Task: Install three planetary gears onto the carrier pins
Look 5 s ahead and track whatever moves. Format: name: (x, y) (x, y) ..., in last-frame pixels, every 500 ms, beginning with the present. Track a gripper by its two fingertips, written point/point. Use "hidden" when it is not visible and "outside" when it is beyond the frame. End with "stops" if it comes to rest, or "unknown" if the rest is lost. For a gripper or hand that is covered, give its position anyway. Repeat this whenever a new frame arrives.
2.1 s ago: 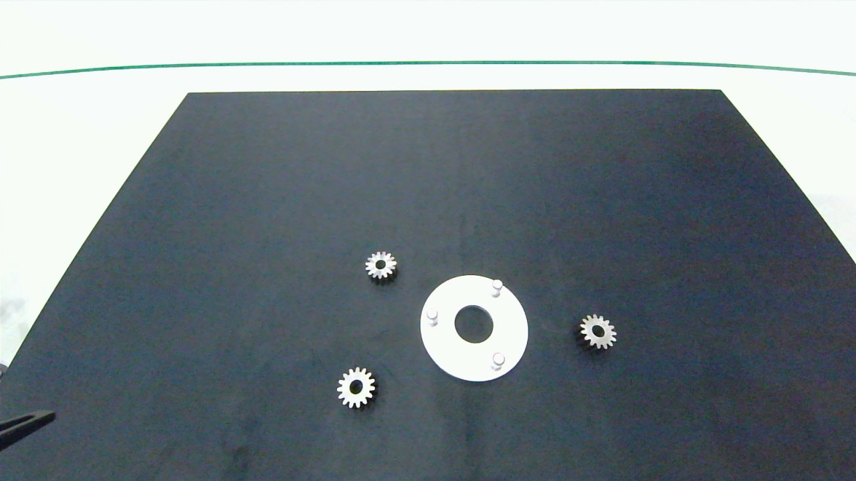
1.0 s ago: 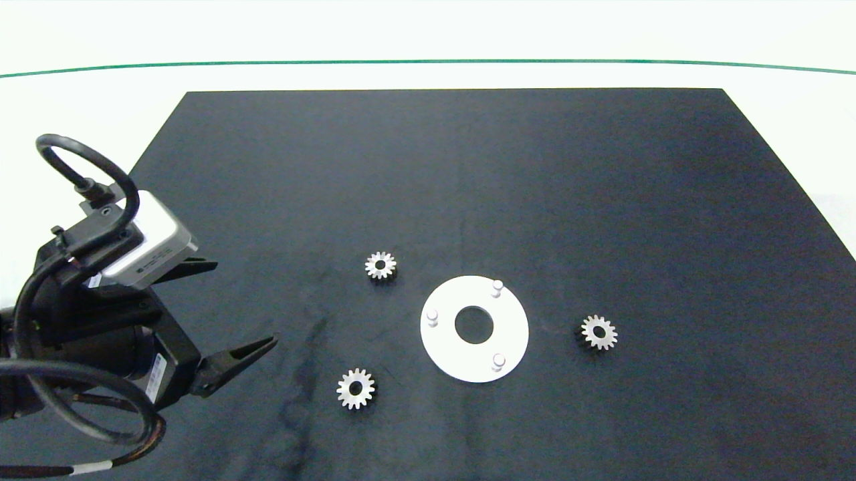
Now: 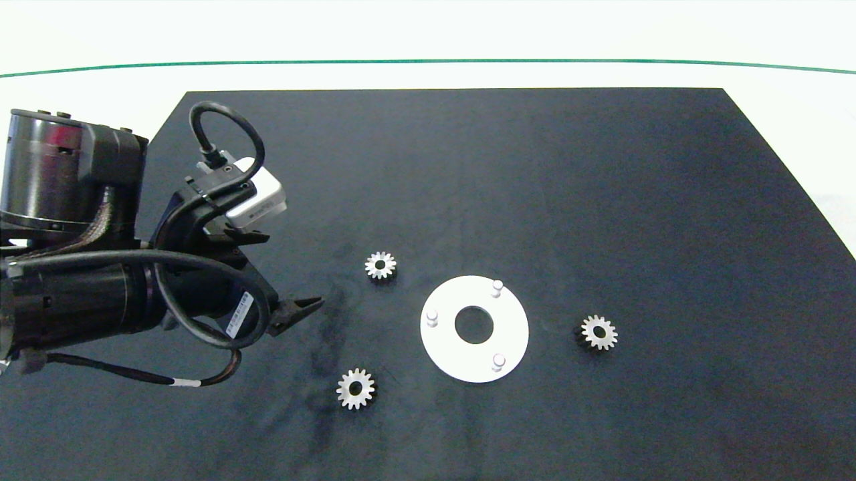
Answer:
robot's left gripper: (270, 243)/(323, 304) (300, 240)/(351, 301) (293, 240)/(342, 296) (298, 241)/(348, 295) (338, 240)/(386, 296) (352, 247)/(397, 301) (357, 246)/(401, 297) (360, 252)/(400, 298) (360, 251)/(394, 288) (365, 255)/(393, 285) (371, 261)/(391, 284)

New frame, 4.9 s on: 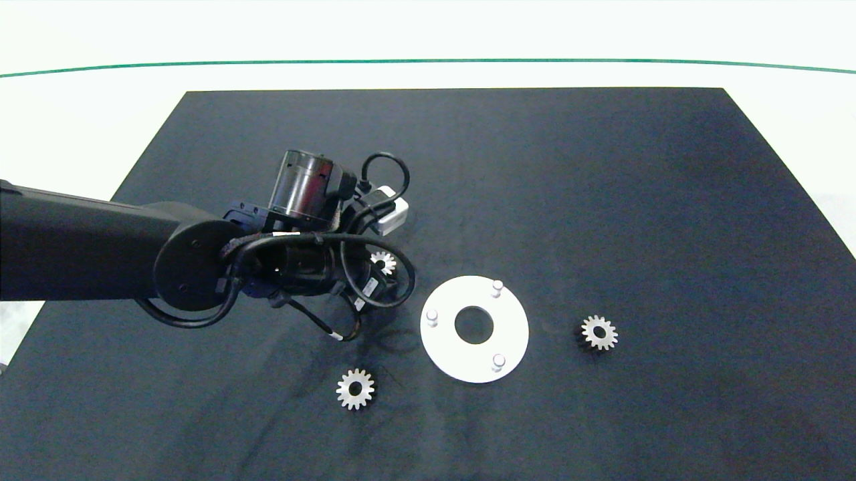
small silver gear: (383, 266) (383, 265) (383, 265) (382, 264) (373, 261) (384, 272) (394, 283) (405, 294) (420, 300) (434, 306) (440, 309)
robot's left gripper: (371, 261)/(392, 284) (373, 264)/(388, 281) (377, 268)/(385, 277) (380, 272)/(382, 274) (373, 268)/(373, 268) (368, 287)/(368, 287) (390, 299)/(390, 299) (407, 302)/(407, 302) (429, 316)/(429, 316) (442, 314)/(442, 314) (441, 316)/(441, 316)

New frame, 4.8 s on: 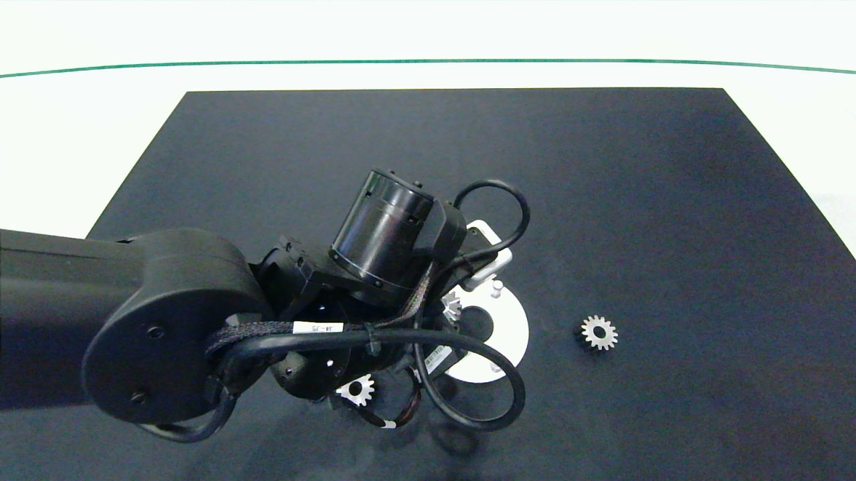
robot's left gripper: (442, 315)/(442, 315) (436, 318)/(436, 318) (430, 315)/(430, 315) (427, 315)/(427, 315) (431, 314)/(431, 314) (432, 318)/(432, 318) (409, 286)/(454, 353) (409, 286)/(455, 353) (355, 279)/(403, 352) (304, 314)/(358, 388) (316, 351)/(368, 427)

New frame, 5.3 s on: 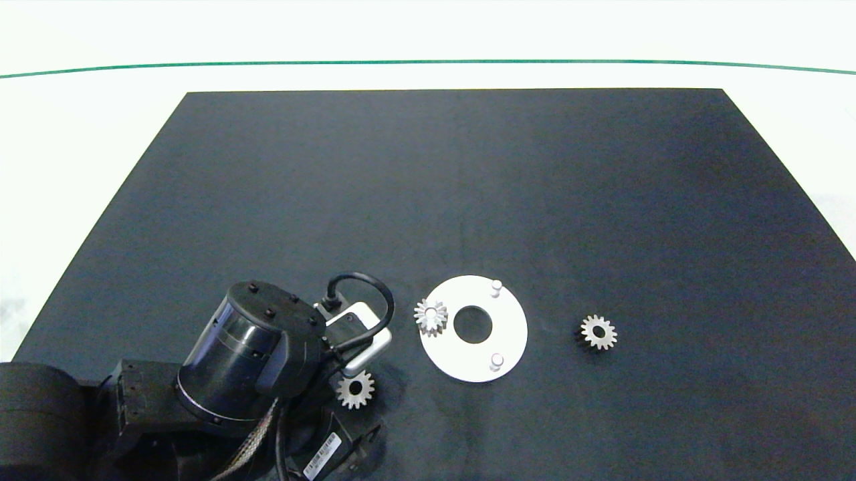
robot's left gripper: (324, 356)/(375, 431) (327, 364)/(376, 439) (331, 364)/(378, 435) (335, 370)/(375, 430) (344, 372)/(376, 419) (349, 380)/(373, 415) (352, 386)/(369, 411) (356, 392)/(365, 405) (359, 396)/(362, 400) (364, 394)/(364, 394) (379, 382)/(379, 382)

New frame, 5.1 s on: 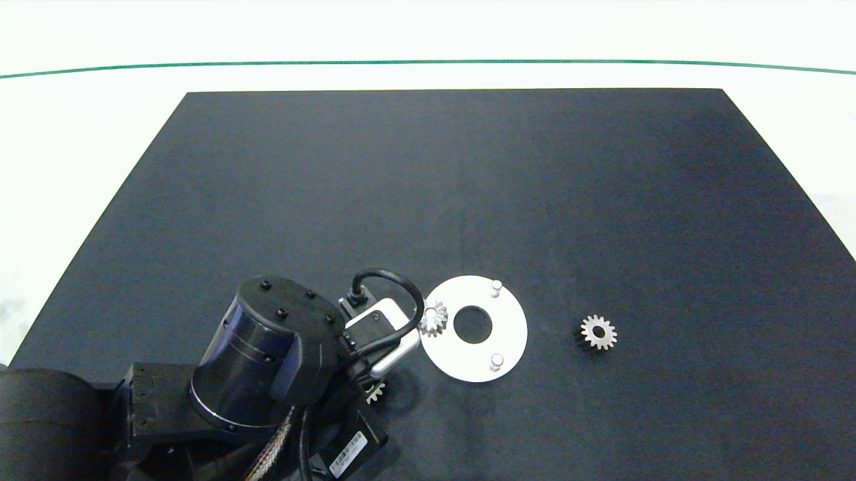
robot's left gripper: (366, 365)/(391, 404) (343, 351)/(394, 430) (338, 359)/(391, 436) (351, 361)/(407, 432) (352, 367)/(404, 435) (361, 369)/(405, 424) (365, 377)/(400, 422) (370, 379)/(396, 413) (375, 384)/(394, 408) (380, 389)/(389, 401) (383, 393)/(386, 397)

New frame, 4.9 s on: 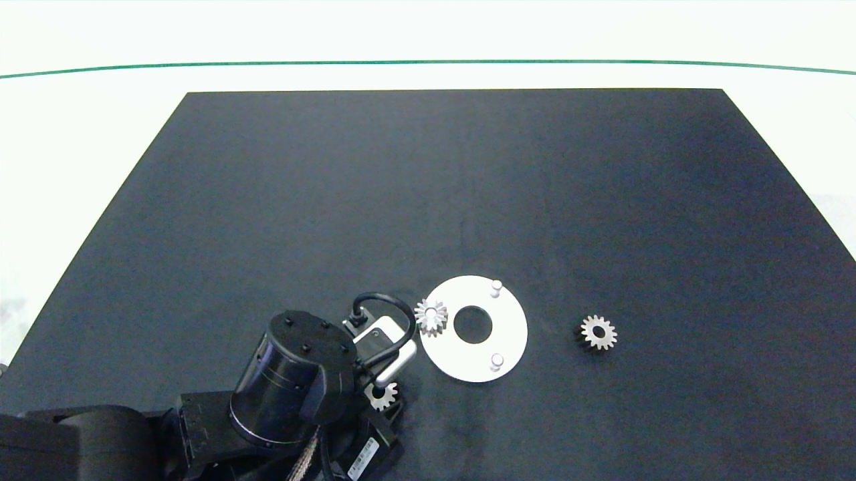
small silver gear: (380, 391) (380, 391) (391, 386) (428, 376) (465, 365) hidden hidden hidden hidden hidden hidden
robot's left gripper: (383, 393)/(386, 398) (384, 395)/(384, 395) (395, 386)/(395, 386) (429, 384)/(429, 384) (483, 366)/(483, 366) (524, 386)/(524, 386) (518, 368)/(518, 368) (521, 356)/(521, 356) (514, 356)/(514, 356) (511, 357)/(511, 357) (506, 359)/(506, 359)

